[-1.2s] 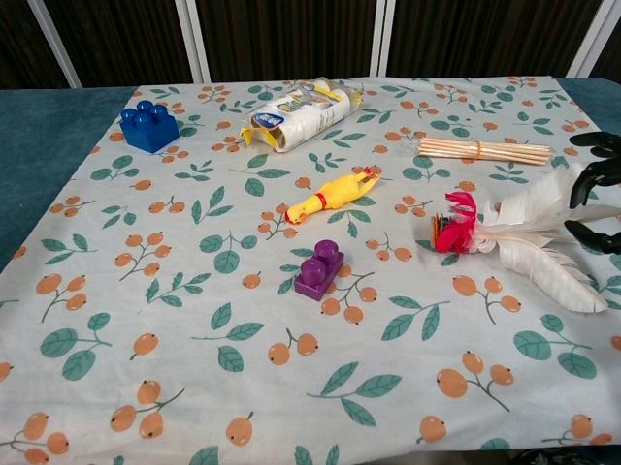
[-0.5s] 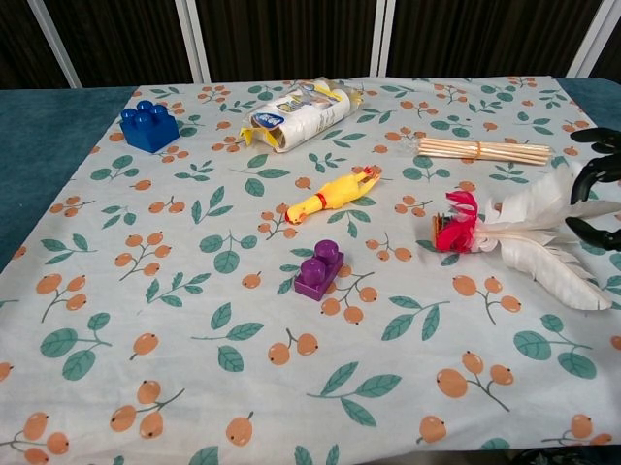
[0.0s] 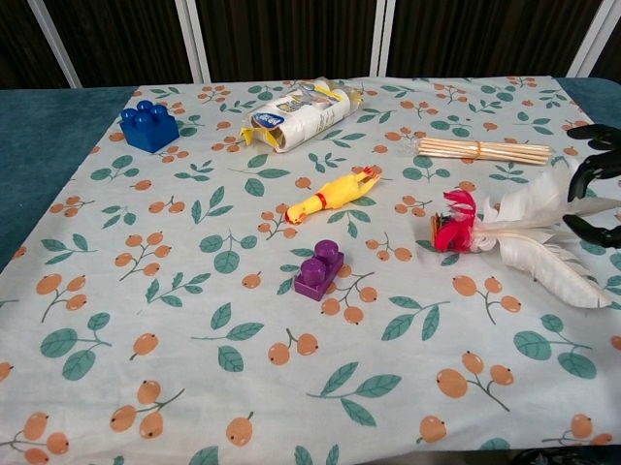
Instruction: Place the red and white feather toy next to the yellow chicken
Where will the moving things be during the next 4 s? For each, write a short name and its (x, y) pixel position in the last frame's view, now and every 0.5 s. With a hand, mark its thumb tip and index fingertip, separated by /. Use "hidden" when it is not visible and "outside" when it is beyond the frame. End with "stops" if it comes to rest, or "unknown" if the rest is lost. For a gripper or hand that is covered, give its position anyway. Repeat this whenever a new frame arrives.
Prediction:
red and white feather toy: (528, 231) (513, 212) (492, 190) (477, 163) (449, 172) (414, 161) stops
five-fingered robot hand: (567, 219)/(572, 199) (546, 194)/(550, 172) (508, 166)/(510, 143) (487, 143)/(484, 121) (462, 147)/(444, 112) (450, 157)/(399, 66) (619, 145)/(557, 73) outside outside

